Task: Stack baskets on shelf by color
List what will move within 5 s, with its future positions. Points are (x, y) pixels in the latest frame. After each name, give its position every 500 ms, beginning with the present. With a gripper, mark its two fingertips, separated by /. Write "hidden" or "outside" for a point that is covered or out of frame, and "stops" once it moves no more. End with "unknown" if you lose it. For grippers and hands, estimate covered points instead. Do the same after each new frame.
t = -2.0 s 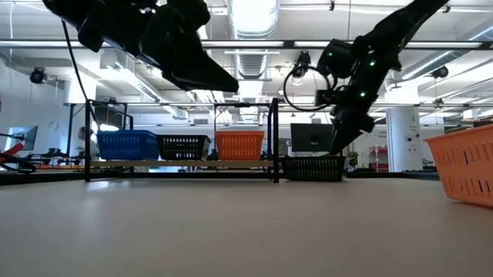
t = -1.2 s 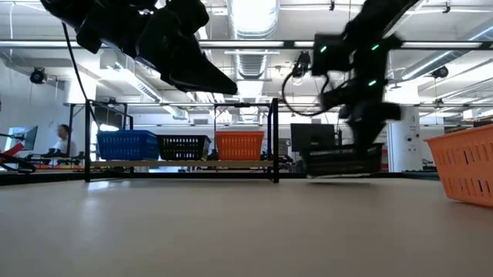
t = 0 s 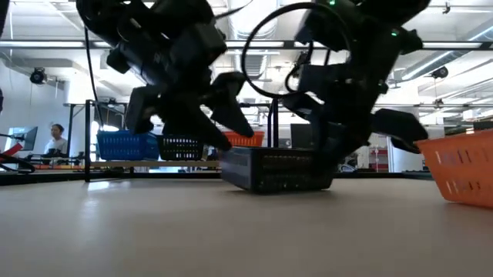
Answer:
black plastic basket: (277, 169) (267, 160) (243, 150) (212, 101) (192, 84) (189, 112) (186, 133) (183, 145) stops
robot's left gripper: (251, 137)/(231, 150) (231, 163)/(222, 168) (219, 158)/(219, 158) (202, 122)/(202, 122) (191, 87)/(191, 87) (189, 121)/(189, 121) (186, 122)/(186, 124) (190, 120)/(189, 121) (187, 143)/(186, 146) (185, 140)/(184, 143) (180, 117)/(179, 123)
robot's right gripper: (312, 171)/(312, 171) (301, 158)/(301, 158) (272, 128)/(266, 125) (284, 132)/(278, 129) (291, 126)/(289, 125) (290, 128)/(289, 126) (290, 128)/(289, 126) (291, 129)/(289, 127) (291, 129)/(290, 127) (291, 129)/(290, 127) (289, 125)/(288, 123)

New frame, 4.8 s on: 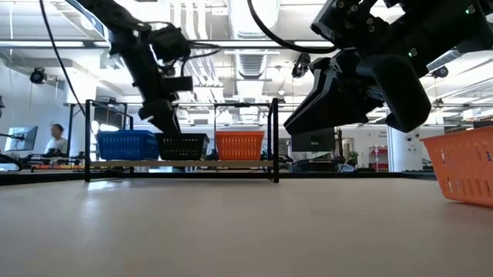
orange plastic basket: (469, 165) (469, 165) (469, 165) (469, 165) (469, 165) (438, 162) (244, 55) (234, 107) (236, 120) (238, 134) (240, 142)
robot's left gripper: (180, 135)/(178, 139) (182, 100)/(179, 100) (192, 99)/(186, 92) (202, 119)/(196, 113) (208, 126)/(202, 121) (203, 126)/(198, 122) (176, 112)/(172, 106) (178, 125)/(174, 120) (182, 134)/(179, 130) stops
robot's right gripper: (291, 129)/(290, 127) (318, 101)/(317, 100) (435, 96)/(434, 98) (469, 75)/(463, 87) (478, 139)/(453, 141) (392, 141)/(392, 141) (247, 44)/(247, 44) (237, 89)/(237, 89) (242, 107)/(242, 107) (243, 112)/(243, 112) (237, 104)/(238, 104)

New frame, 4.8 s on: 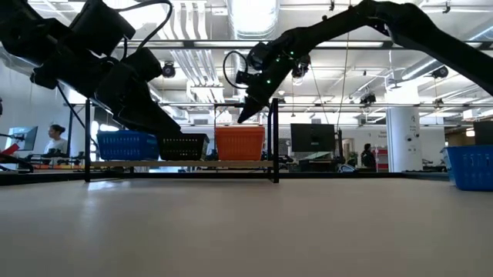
black plastic basket: hidden hidden hidden hidden hidden hidden hidden (314, 158) (261, 153) (257, 159) (246, 159)
robot's left gripper: (182, 134)/(179, 130) (182, 131)/(180, 127) (176, 127)/(176, 125) (178, 112)/(177, 109) (179, 109)/(178, 106) (178, 109)/(178, 106) (180, 106)/(175, 101) (189, 66)/(160, 61) (226, 125)/(201, 131) (224, 144)/(206, 149) (210, 165)/(209, 166)
robot's right gripper: (241, 113)/(242, 112) (218, 94)/(218, 95) (274, 101)/(274, 101) (474, 69)/(474, 69) outside outside outside (310, 175)/(310, 175) (268, 155)/(268, 155) (256, 159)/(256, 159) (245, 154)/(244, 153)

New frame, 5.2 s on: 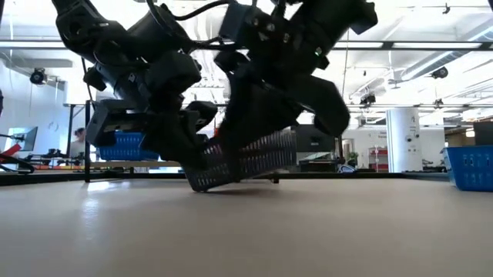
black plastic basket: (240, 158) (212, 113) (188, 88) (185, 128) (184, 132) (184, 133) (185, 136) (185, 142) stops
robot's left gripper: (206, 169)/(206, 169) (199, 131)/(199, 131) (186, 81)/(186, 81) (181, 128)/(181, 128) (183, 118)/(182, 120) (184, 120)/(182, 123) (188, 131)/(185, 133) (187, 131)/(181, 137) (181, 133)/(180, 134) (180, 132)/(177, 135) (191, 124)/(189, 128)
robot's right gripper: (229, 144)/(222, 136) (260, 117)/(255, 113) (313, 129)/(313, 128) (309, 126)/(308, 125) (309, 127)/(308, 125) (319, 104)/(319, 103) (321, 95)/(321, 94) (322, 103)/(322, 102) stops

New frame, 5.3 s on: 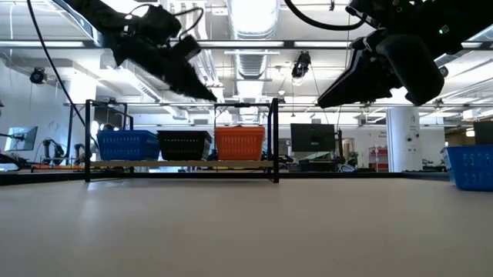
orange plastic basket: (240, 142) (240, 142) (237, 141) (237, 142) (238, 142) (239, 142) (239, 142) (238, 142) (234, 139) stops
robot's left gripper: (215, 100)/(215, 100) (247, 120)/(247, 121) (236, 138)/(236, 141) (241, 132)/(242, 133) (246, 128)/(247, 127) (246, 123)/(248, 124) (241, 133)/(244, 135) (243, 131)/(243, 131) (238, 132)/(238, 132) (234, 122)/(234, 124) (195, 107)/(197, 109)

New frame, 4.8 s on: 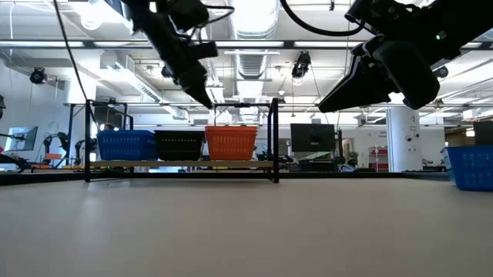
black plastic basket: (180, 145) (181, 145) (182, 145) (183, 145) (183, 145) (184, 145) (186, 145) (190, 145) stops
orange plastic basket: (230, 141) (232, 141) (233, 141) (234, 141) (234, 141) (234, 141) (237, 141) (241, 141) stops
black plastic basket: (180, 143) (181, 143) (182, 143) (183, 142) (183, 142) (184, 142) (186, 142) (190, 142) stops
black plastic basket: (180, 148) (181, 148) (182, 148) (183, 148) (183, 148) (184, 148) (186, 148) (190, 148) stops
orange plastic basket: (230, 145) (232, 145) (233, 145) (234, 145) (234, 145) (234, 145) (237, 145) (241, 145) stops
blue plastic basket: (128, 145) (128, 145) (128, 145) (128, 145) (128, 145) (132, 145) (138, 145) (142, 145) stops
robot's left gripper: (211, 105)/(212, 108) (194, 134)/(194, 134) (201, 140)/(201, 140) (204, 123)/(204, 123) (158, 113)/(158, 113) (153, 143)/(153, 143) (164, 144)/(164, 144) (173, 141)/(173, 141) (168, 110)/(168, 110) (177, 102)/(177, 102) (179, 101)/(179, 101)
robot's right gripper: (322, 107)/(322, 106) (322, 107)/(322, 106) (322, 107)/(322, 106) (322, 107)/(322, 106) (323, 107)/(322, 106) (322, 107)/(322, 106) (322, 107)/(322, 107) (322, 107)/(322, 107) (346, 95)/(346, 95) (477, 112)/(477, 112) outside

